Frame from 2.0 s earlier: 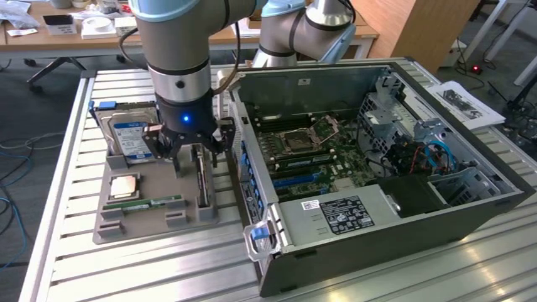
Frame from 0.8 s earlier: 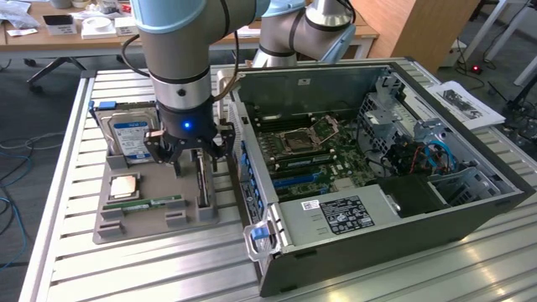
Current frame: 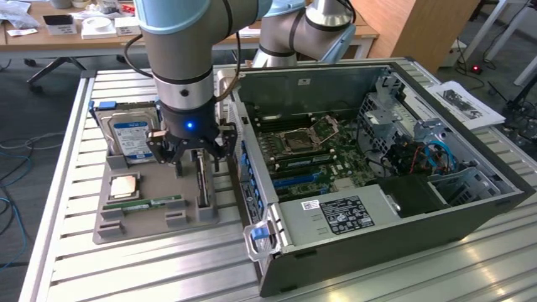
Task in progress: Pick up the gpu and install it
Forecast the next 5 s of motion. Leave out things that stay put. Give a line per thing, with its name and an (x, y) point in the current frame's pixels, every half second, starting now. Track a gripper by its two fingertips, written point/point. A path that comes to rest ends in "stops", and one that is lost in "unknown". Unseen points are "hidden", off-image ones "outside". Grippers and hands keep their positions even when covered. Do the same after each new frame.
black two-finger gripper: (180, 176)/(216, 172) (180, 177)/(217, 173) (180, 178)/(217, 174) (180, 179)/(217, 174) (181, 179)/(216, 175) (187, 179)/(212, 176) (190, 180)/(210, 177) stops

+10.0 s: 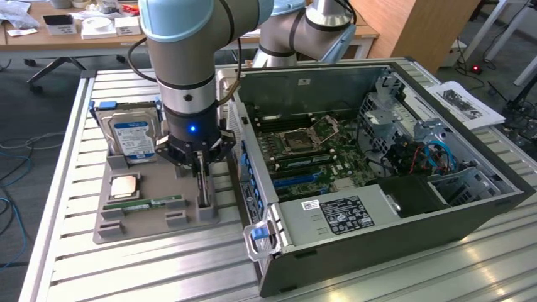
graphics card: (201, 176) (201, 174) (201, 173) (201, 167) (200, 161) (199, 155) (198, 148) (197, 141) (197, 135) (196, 128) (195, 123)
black two-finger gripper: (196, 178)/(207, 176) (196, 176)/(207, 174) (196, 174)/(206, 173) (195, 168)/(206, 167) (194, 162)/(205, 161) (193, 156)/(205, 155) (192, 150)/(204, 148) (191, 143)/(204, 142) (191, 137)/(203, 135) (190, 130)/(202, 129) (189, 126)/(202, 124)

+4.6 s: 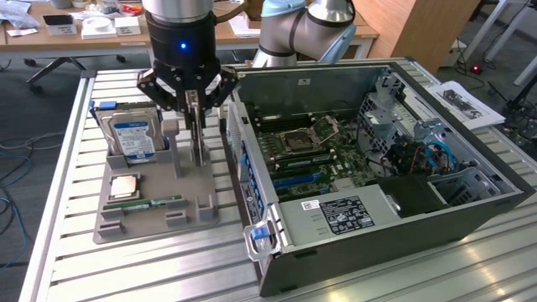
graphics card: (196, 127) (195, 122) (195, 117) (194, 112) (194, 108) (194, 107) (194, 107) (194, 106) (193, 103) (193, 99) (192, 96)
black two-finger gripper: (190, 129)/(202, 128) (189, 125)/(202, 123) (188, 120)/(202, 119) (188, 116)/(202, 114) (187, 112)/(201, 110) (187, 111)/(201, 109) (187, 111)/(201, 109) (187, 110)/(201, 109) (186, 108)/(201, 106) (186, 104)/(201, 103) (185, 102)/(201, 100)

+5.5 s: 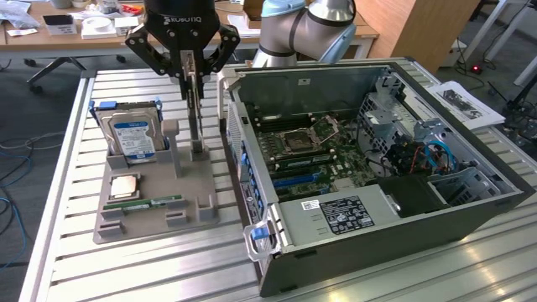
graphics card: (192, 94) (192, 94) (194, 94) (198, 93) (203, 93) (207, 93) (212, 92) (216, 92) (220, 92) (224, 91) (230, 91)
black two-finger gripper: (185, 100)/(201, 98) (186, 100)/(201, 98) (187, 100)/(202, 98) (191, 99)/(206, 98) (196, 99)/(211, 97) (200, 98)/(214, 97) (204, 98)/(219, 96) (208, 97)/(223, 96) (212, 97)/(226, 96) (216, 97)/(230, 95) (222, 96)/(236, 95)

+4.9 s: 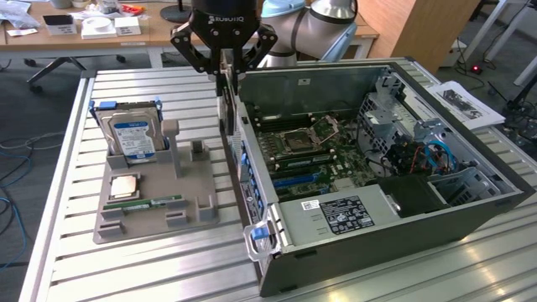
graphics card: (229, 91) (234, 91) (240, 91) (245, 90) (249, 90) (252, 90) (256, 90) (261, 89) (266, 89) (271, 89) (274, 88)
black two-finger gripper: (221, 96)/(235, 95) (226, 96)/(241, 94) (231, 95)/(246, 94) (237, 95)/(251, 93) (240, 94)/(254, 92) (244, 94)/(258, 92) (248, 94)/(262, 92) (252, 93)/(266, 92) (257, 93)/(271, 91) (262, 92)/(277, 91) (265, 91)/(279, 90)

